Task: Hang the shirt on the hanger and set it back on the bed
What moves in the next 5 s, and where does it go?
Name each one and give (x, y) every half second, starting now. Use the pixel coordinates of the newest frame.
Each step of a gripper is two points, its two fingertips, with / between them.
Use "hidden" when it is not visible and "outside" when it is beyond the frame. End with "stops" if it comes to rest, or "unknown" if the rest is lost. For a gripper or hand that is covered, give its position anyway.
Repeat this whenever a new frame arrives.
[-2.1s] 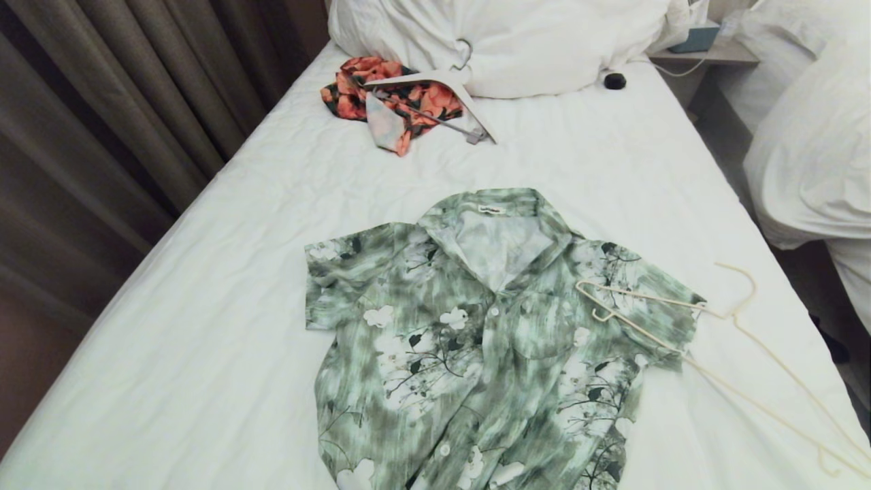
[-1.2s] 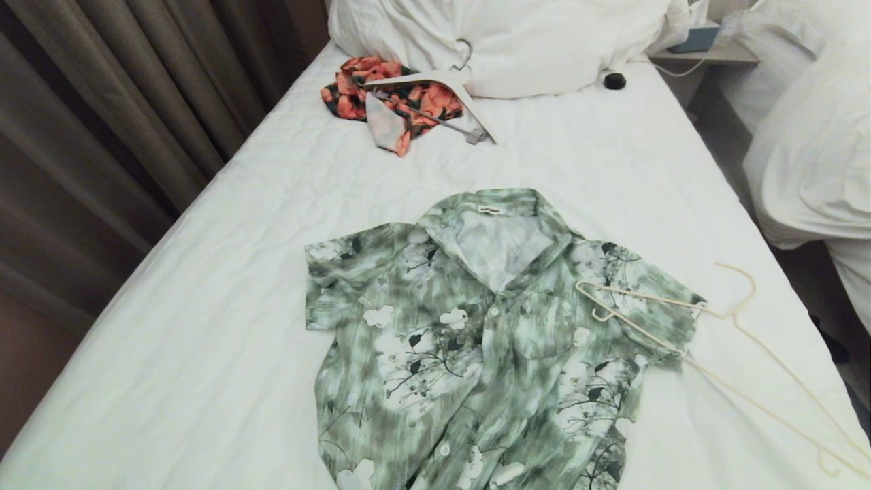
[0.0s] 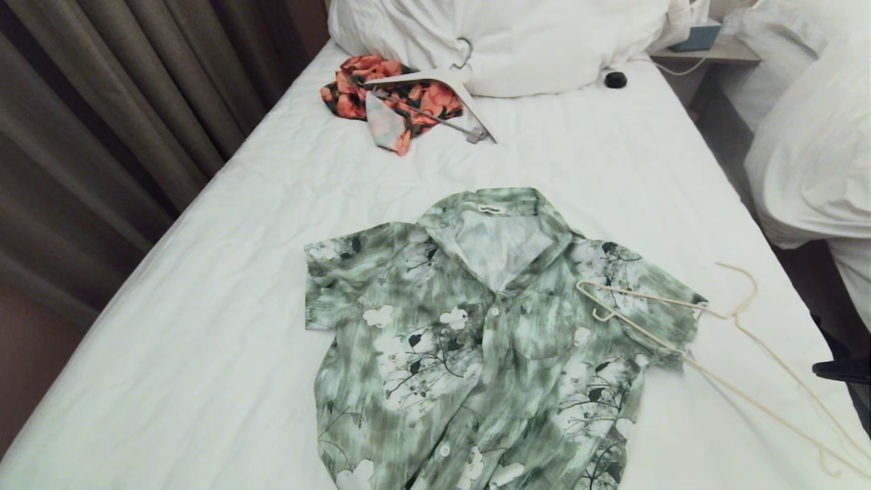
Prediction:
thin cream wire hanger: (732, 363) (732, 363) (732, 363) (732, 363) (732, 363) (732, 363) (732, 363) (730, 362) (730, 356) (741, 338) (752, 304)
robot's right gripper: (819, 373)/(820, 374) (801, 375)/(801, 375) (782, 370)/(783, 374) (775, 341)/(774, 361) (805, 311)/(797, 342) (794, 319)/(786, 354) (750, 330)/(744, 363) (735, 331)/(729, 361) (732, 343)/(731, 348) (747, 332)/(747, 333) (771, 295)/(770, 296)

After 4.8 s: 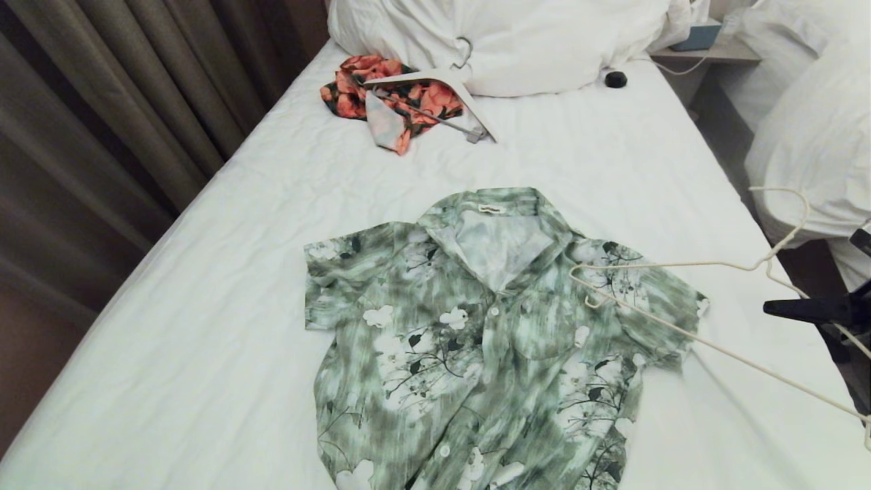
thin cream wire hanger: (750, 321) (756, 279) (757, 259) (765, 241) (762, 234) (758, 220) (750, 220) (742, 226) (740, 228) (726, 233) (694, 243)
robot's left gripper: outside outside outside outside (224, 375)/(225, 376) (398, 286)/(399, 286) (435, 259)/(457, 259) (424, 249)/(466, 249) (433, 243)/(462, 242) (441, 223)/(442, 223) (465, 201)/(467, 201)
robot's right gripper: (764, 312)/(763, 313) (782, 284)/(781, 283) (783, 279)/(781, 276) (799, 265)/(798, 262) (801, 258)/(800, 255) (798, 241)/(797, 238) (786, 239)/(785, 237) (778, 243)/(777, 241) (776, 245)/(775, 243) (761, 249)/(760, 247) (727, 260)/(726, 258)

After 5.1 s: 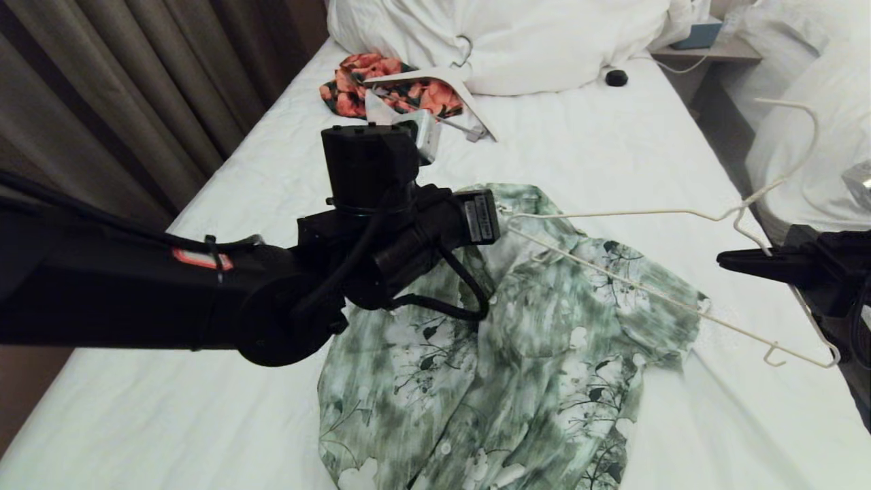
green floral shirt: (504, 336) (513, 339) (522, 341) (533, 344) (542, 347) (529, 351) (524, 353) (521, 355) (521, 354) (524, 350) (530, 348)
thin cream wire hanger: (686, 245) (688, 251) (691, 258) (689, 264) (672, 266) (661, 265) (675, 266) (683, 269) (679, 273) (673, 270) (669, 265)
robot's left gripper: (481, 199)/(482, 199) (549, 190)/(550, 191) (591, 227)/(593, 228) (672, 230)/(674, 231) (710, 259)/(713, 260) (597, 222)/(598, 223) (531, 233)/(533, 234) (463, 243)/(464, 244) (457, 221)/(459, 221) (528, 212)/(530, 213) (617, 211)/(619, 212)
robot's right gripper: (718, 263)/(717, 261) (705, 273)/(704, 271) (722, 286)/(720, 284) (720, 289)/(719, 286) (692, 293)/(690, 290) (703, 294)/(702, 291) (716, 294)/(714, 291) (724, 295)/(722, 291) (716, 306)/(714, 303) (712, 300)/(710, 297) (711, 299)/(708, 296)

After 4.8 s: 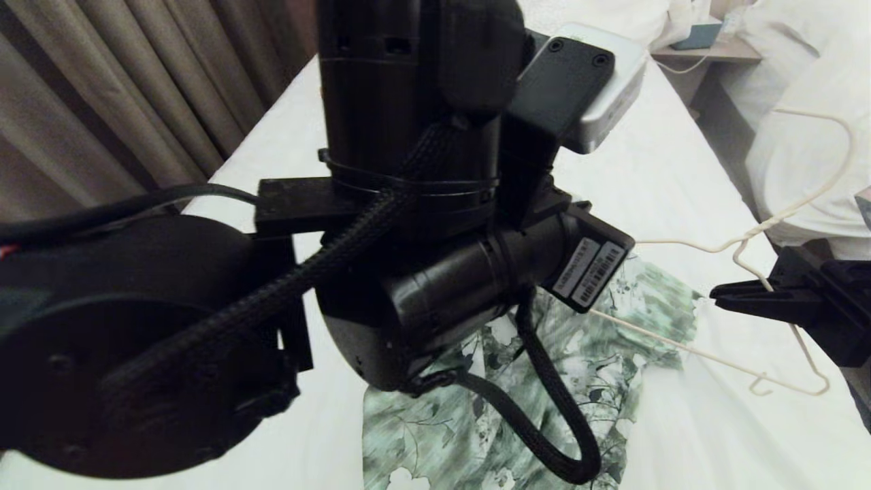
green floral shirt: (527, 348) (538, 347) (556, 349) (566, 351) (566, 352) (565, 351) (562, 348) (558, 347) (554, 346) (541, 348) (521, 352)
thin cream wire hanger: (670, 267) (668, 263) (668, 263) (668, 265) (669, 265) (670, 264) (673, 260) (675, 253) (674, 250) (650, 248) (612, 250)
robot's left gripper: (583, 207)/(584, 208) (675, 220)/(677, 222) (807, 286)/(810, 287) (801, 274)/(804, 275) (791, 230)/(796, 233) (781, 245)/outside (741, 360)/(865, 486) (721, 356)/outside (611, 417)/outside (507, 309)/(509, 311) (419, 271)/(421, 272)
robot's right gripper: (711, 300)/(708, 297) (709, 296)/(707, 293) (705, 292)/(703, 289) (700, 304)/(697, 301) (699, 307)/(697, 304) (702, 301)/(699, 298) (709, 293)/(707, 289) (718, 291)/(716, 288) (721, 288)/(718, 284) (698, 299)/(695, 295) (662, 309)/(658, 305)

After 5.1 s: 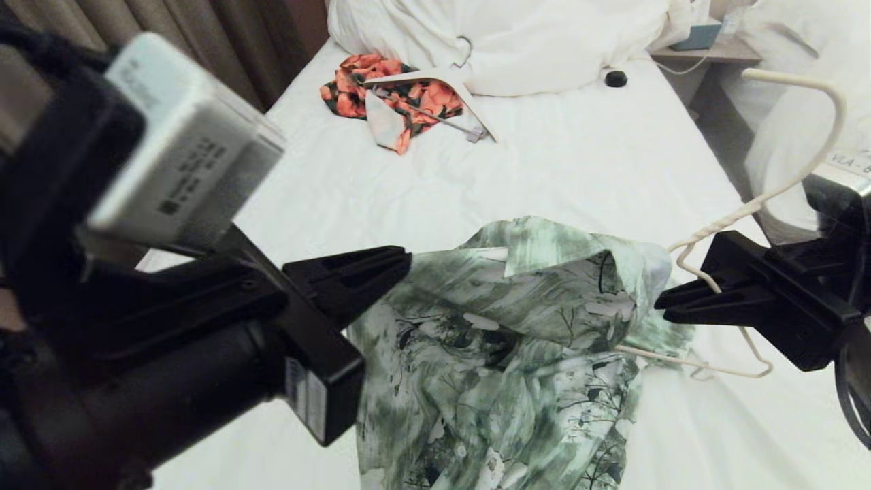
green floral shirt: (519, 353) (488, 361) (475, 368) (467, 367) (470, 366) (474, 366) (479, 369) (480, 367) (479, 366) (471, 360) (466, 348)
thin cream wire hanger: (607, 250) (571, 266) (539, 262) (517, 257) (524, 254) (527, 252) (519, 259) (519, 256) (514, 255) (489, 251) (465, 226)
robot's left gripper: (402, 261)/(404, 263) (336, 239)/(348, 249) (285, 217)/(354, 294) (357, 252)/(437, 363) (414, 232)/(502, 332) (447, 252)/(509, 326) (476, 282)/(485, 293) (476, 279)/(485, 290) (475, 275)/(484, 286) (472, 269)/(478, 275) (473, 240)/(478, 245)
robot's right gripper: (657, 312)/(653, 308) (625, 342)/(621, 337) (592, 332)/(588, 328) (572, 328)/(568, 323) (579, 325)/(576, 320) (583, 323)/(579, 318) (586, 320)/(582, 315) (585, 312)/(581, 306) (595, 329)/(579, 305) (618, 310)/(589, 251) (662, 204)/(663, 189)

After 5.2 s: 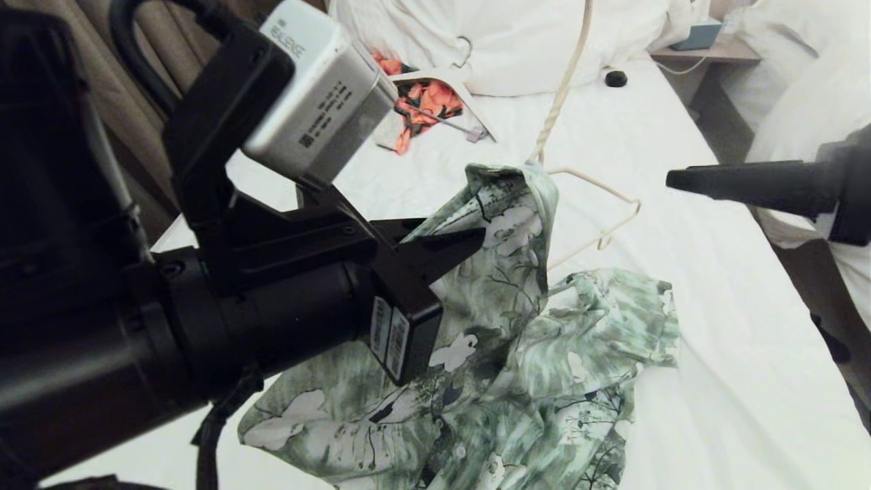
green floral shirt: (464, 343) (470, 320) (469, 311) (463, 302) (459, 293) (456, 287) stops
thin cream wire hanger: (456, 215) (458, 173) (453, 157) (442, 143) (437, 131) (433, 123) stops
robot's left gripper: (472, 232)/(478, 237) (472, 181)/(478, 185) (460, 167)/(467, 169) (447, 152)/(454, 154) (444, 143)/(451, 145) (440, 135)/(447, 136) stops
robot's right gripper: (665, 182)/(684, 177) (694, 165)/(694, 165) (645, 243)/(646, 243) (633, 251)/(647, 255) (575, 244)/(620, 266) (540, 234)/(595, 263) (515, 222)/(570, 256) (515, 226)/(574, 260) (506, 234)/(563, 269) (487, 230)/(541, 268) (487, 237)/(543, 276)

